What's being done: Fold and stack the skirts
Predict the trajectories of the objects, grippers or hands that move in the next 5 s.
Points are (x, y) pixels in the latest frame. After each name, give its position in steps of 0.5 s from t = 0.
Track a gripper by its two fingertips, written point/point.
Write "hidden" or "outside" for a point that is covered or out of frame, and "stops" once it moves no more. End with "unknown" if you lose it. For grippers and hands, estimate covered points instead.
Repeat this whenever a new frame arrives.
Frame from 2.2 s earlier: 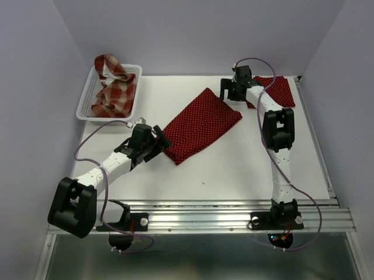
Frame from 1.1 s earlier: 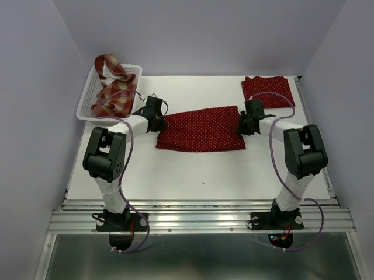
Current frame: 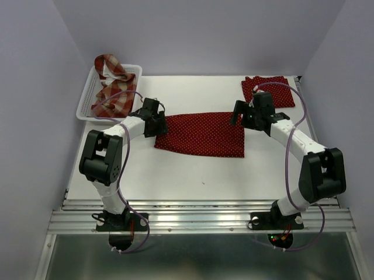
red polka-dot skirt: (202, 134) (200, 134) (198, 133) (194, 133) (191, 134) (189, 134) (189, 134) (189, 133) (190, 133) (193, 132) (198, 133)
robot's left gripper: (155, 135)/(166, 133) (159, 137)/(166, 135) (162, 135)/(162, 135) (155, 126)/(155, 126) (155, 123)/(155, 123) (158, 120)/(158, 120) (156, 120)/(156, 120) (158, 119)/(158, 119) (158, 120)/(158, 120) (164, 114)/(164, 114) (186, 115)/(186, 115)
robot's right gripper: (229, 121)/(246, 125) (230, 120)/(248, 123) (229, 121)/(247, 123) (202, 126)/(206, 126) (182, 132)/(184, 132) (178, 134)/(182, 133) (197, 115)/(214, 116) (214, 128)/(232, 129) (219, 135)/(228, 135) (219, 135)/(223, 135) (217, 135)/(221, 136)

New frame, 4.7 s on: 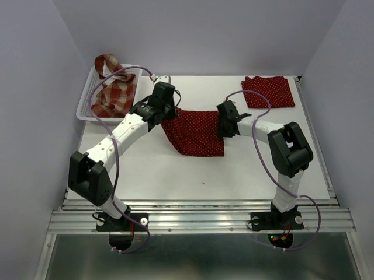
red polka-dot skirt: (196, 132) (200, 134) (202, 135) (203, 136) (203, 137) (203, 137) (203, 136) (203, 136) (203, 136) (205, 135) (206, 134)
robot's left gripper: (172, 112)/(172, 112) (195, 115)/(195, 115) (209, 118)/(209, 118) (213, 124)/(213, 124) (216, 132)/(216, 132) (212, 124)/(229, 126) (165, 104)/(183, 100) (138, 124)/(155, 115) (138, 124)/(156, 115) (142, 127)/(159, 119) (142, 123)/(160, 116)
robot's right gripper: (217, 135)/(221, 136) (217, 135)/(221, 136) (218, 135)/(222, 136) (219, 135)/(222, 136) (225, 133)/(232, 135) (235, 116)/(253, 122) (220, 122)/(237, 124) (182, 130)/(198, 128) (193, 140)/(211, 140) (205, 143)/(222, 144) (208, 139)/(225, 138)

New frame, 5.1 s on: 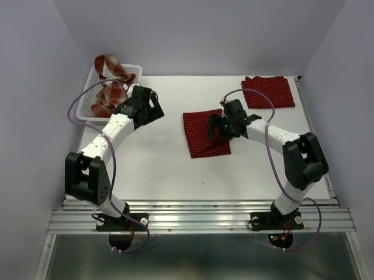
red polka-dot skirt: (206, 134) (206, 134) (207, 129) (208, 124) (209, 120) (209, 120) (209, 120) (209, 120) (217, 113) (226, 105) (238, 96)
robot's right gripper: (208, 136)/(225, 136) (204, 144)/(220, 143) (201, 156)/(217, 156) (215, 136)/(228, 139) (225, 115)/(237, 118) (223, 121)/(238, 127) (223, 117)/(239, 124) (221, 120)/(236, 126) (227, 119)/(227, 119) (232, 107)/(232, 107) (248, 83)/(248, 83)

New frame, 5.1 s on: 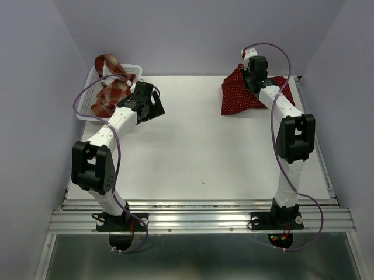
red polka-dot skirt: (243, 93) (254, 87) (258, 85) (263, 84) (265, 86) (268, 89) stops
robot's right gripper: (251, 80)/(251, 80) (260, 72)/(260, 72) (265, 70)/(265, 70) (272, 69)/(272, 69) (278, 68)/(278, 68) (274, 80)/(274, 80) (278, 81)/(278, 81) (274, 82)/(284, 81) (278, 74)/(296, 75) (268, 68)/(284, 70) (263, 75)/(277, 77)

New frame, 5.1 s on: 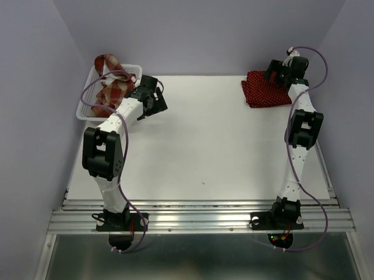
red plaid skirt: (113, 90) (113, 90) (113, 90) (113, 90) (113, 90) (111, 71) (106, 41) (150, 67) (212, 110) (202, 119) (202, 119)
robot's left gripper: (145, 117)/(162, 110) (146, 118)/(162, 112) (145, 116)/(162, 111) (122, 98)/(140, 90) (109, 77)/(123, 70) (124, 79)/(124, 79) (84, 1)/(84, 1) outside (192, 68)/(192, 68) (166, 108)/(180, 102) (148, 115)/(165, 108)
robot's right gripper: (264, 75)/(278, 77) (273, 75)/(288, 79) (275, 68)/(289, 72) (257, 66)/(274, 66) (248, 92)/(264, 93) (247, 95)/(263, 96) (249, 99)/(265, 102) (261, 98)/(277, 104) (272, 102)/(289, 111) (228, 131)/(243, 134) (233, 146)/(250, 153)

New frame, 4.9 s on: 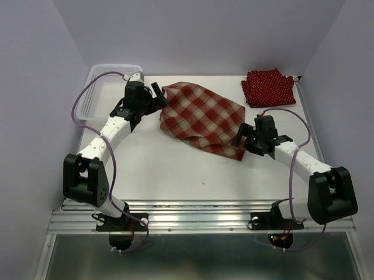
red plaid skirt: (202, 119) (202, 119) (203, 118) (203, 118) (200, 114) (201, 98) (205, 73) (209, 68) (209, 120) stops
robot's left gripper: (150, 108)/(167, 102) (150, 130)/(166, 123) (155, 132)/(170, 125) (162, 131)/(169, 128) (164, 118)/(164, 118) (140, 55)/(140, 55) (160, 26)/(160, 26) (163, 61)/(163, 61) (167, 148)/(181, 145) (169, 123)/(185, 120) (179, 131)/(193, 128)
robot's right gripper: (232, 143)/(248, 150) (232, 145)/(248, 152) (241, 145)/(242, 145) (243, 144)/(243, 144) (245, 130)/(246, 130) (277, 67)/(278, 68) (276, 38)/(276, 38) (279, 60)/(279, 60) (269, 127)/(289, 135) (234, 131)/(250, 136) (236, 139)/(251, 146)

